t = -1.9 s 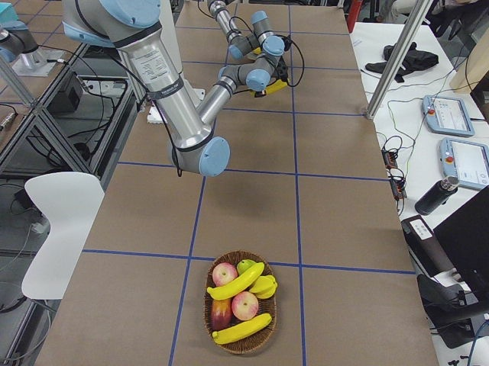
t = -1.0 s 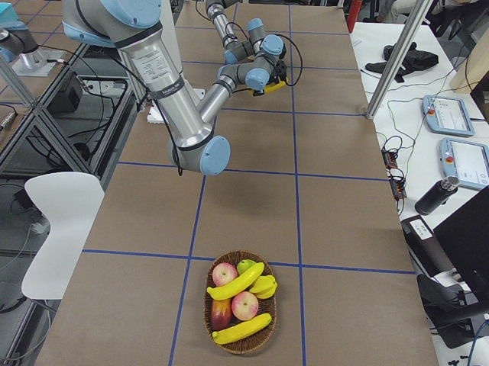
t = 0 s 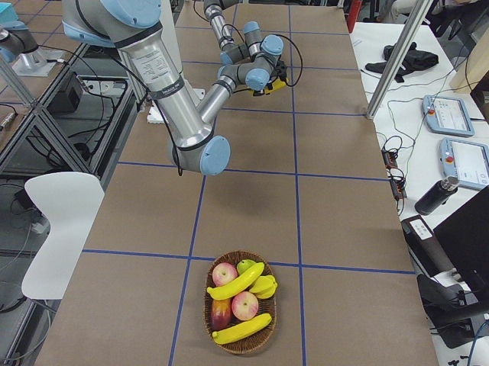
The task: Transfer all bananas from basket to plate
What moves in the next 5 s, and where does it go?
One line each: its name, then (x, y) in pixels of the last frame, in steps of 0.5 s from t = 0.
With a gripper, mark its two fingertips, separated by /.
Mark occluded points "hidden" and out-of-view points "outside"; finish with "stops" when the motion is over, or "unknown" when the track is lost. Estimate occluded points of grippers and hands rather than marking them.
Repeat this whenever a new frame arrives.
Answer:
yellow banana: (270, 87) (270, 87) (270, 86) (272, 86) (275, 87) (281, 85) (290, 81) (285, 67) (279, 52) (274, 42) (271, 43)
robot's left gripper: (268, 94)/(271, 89) (268, 93)/(269, 90) (267, 92)/(269, 89) (268, 93)/(269, 90) (269, 94)/(270, 92) (274, 93)/(275, 91) (284, 87)/(286, 85) (291, 64)/(292, 63) (279, 49)/(280, 47) (270, 46)/(271, 45) (267, 47)/(268, 46)
robot's right gripper: (253, 88)/(255, 95) (253, 88)/(255, 96) (254, 83)/(256, 97) (256, 78)/(257, 94) (256, 73)/(257, 90) (257, 73)/(258, 91) (268, 81)/(268, 100) (277, 100)/(278, 119) (279, 108)/(280, 126) stops

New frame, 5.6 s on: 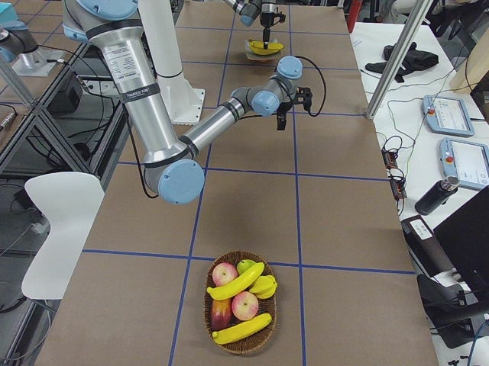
robot's left gripper: (263, 49)/(264, 49) (263, 48)/(264, 48) (265, 45)/(266, 45) (285, 37)/(288, 37) (300, 28)/(302, 31) (302, 25)/(303, 29) stops
robot's right gripper: (278, 111)/(279, 129) (278, 111)/(279, 128) (281, 111)/(281, 129) (294, 125)/(295, 143) (303, 159)/(309, 176) (286, 209)/(295, 230) (246, 252)/(258, 276) (224, 273)/(236, 297) (219, 278)/(231, 303) stops

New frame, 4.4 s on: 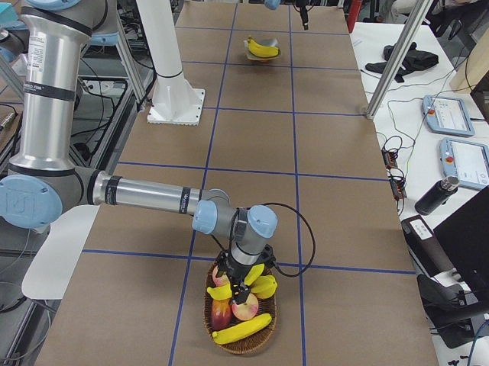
long yellow banana: (238, 284) (238, 284) (238, 284) (238, 284) (238, 284) (242, 279) (249, 269) (258, 241) (269, 189) (281, 138) (279, 107)
robot's left gripper: (303, 26)/(305, 30) (303, 26)/(304, 30) (303, 26)/(305, 30) (304, 26)/(305, 30) (304, 26)/(305, 29) (303, 26)/(305, 30) (303, 26)/(304, 30) (301, 30)/(303, 34) (302, 38)/(305, 40) (301, 43)/(304, 43) (296, 55)/(300, 52)
robot's right gripper: (219, 277)/(231, 302) (217, 277)/(229, 301) (217, 281)/(227, 301) (218, 283)/(227, 301) (218, 286)/(225, 300) (222, 285)/(228, 294) (224, 279)/(229, 289) (257, 251)/(264, 260) (286, 185)/(292, 193) (275, 135)/(278, 143) (257, 96)/(258, 103)

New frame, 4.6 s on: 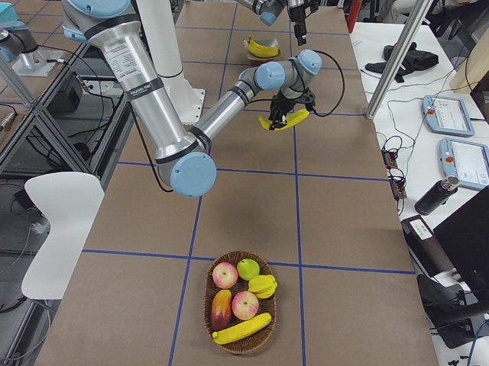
long yellow banana: (284, 122) (277, 100) (270, 79) (268, 74) stops
robot's left gripper: (299, 46)/(303, 44) (294, 60)/(298, 55) (288, 66)/(290, 59) (281, 67)/(282, 57) (273, 75)/(274, 64) (268, 78)/(269, 68) (269, 80)/(269, 70) (268, 81)/(269, 73) (266, 80)/(267, 76) (266, 81)/(267, 76) (267, 84)/(267, 80)
robot's right gripper: (269, 121)/(270, 128) (255, 88)/(256, 95) (254, 74)/(254, 81) (252, 72)/(253, 79) (251, 72)/(252, 79) (250, 72)/(251, 79) (249, 72)/(250, 79) (249, 71)/(249, 78) (249, 72)/(249, 80) (251, 65)/(251, 82) (255, 60)/(254, 78)

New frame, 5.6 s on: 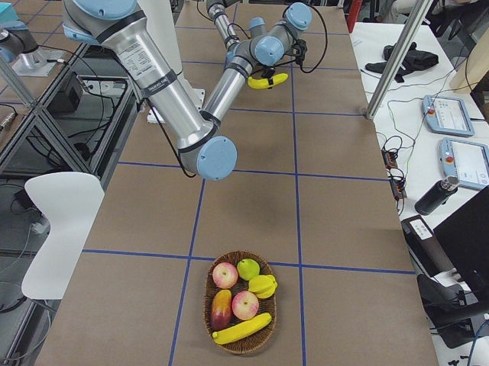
long yellow banana: (267, 82) (272, 67) (276, 52) (280, 37) (274, 39) (268, 41) (264, 43) (263, 45) (262, 47) (262, 50) (261, 52)
robot's left gripper: (270, 88)/(271, 85) (286, 76)/(287, 74) (289, 56)/(290, 53) (281, 43)/(281, 41) (273, 44)/(273, 42) (268, 46)/(267, 45) (265, 48)/(264, 47) stops
robot's right gripper: (265, 56)/(263, 76) (282, 80)/(281, 99) (288, 108)/(289, 126) (288, 118)/(289, 135) (287, 123)/(288, 140) stops

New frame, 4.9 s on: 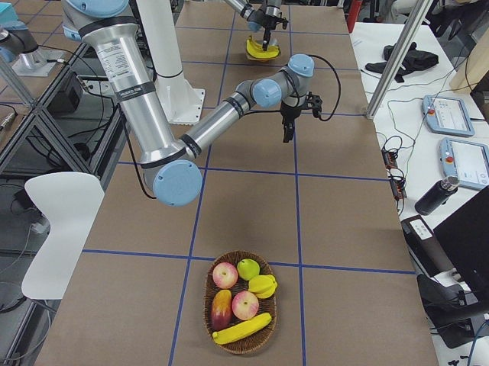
robot's left gripper: (263, 51)/(262, 49) (273, 47)/(273, 45) (291, 38)/(294, 34) (307, 28)/(310, 25) (311, 19)/(312, 22) (309, 17)/(310, 22) (307, 19)/(308, 23) (307, 20)/(307, 25) stops
robot's right gripper: (284, 125)/(285, 142) (284, 124)/(286, 141) (286, 125)/(288, 142) (294, 142)/(295, 158) (291, 181)/(297, 199) (275, 235)/(285, 259) (252, 274)/(262, 302) (235, 295)/(246, 324) (228, 304)/(238, 333) (226, 312)/(237, 341) (225, 316)/(235, 343)

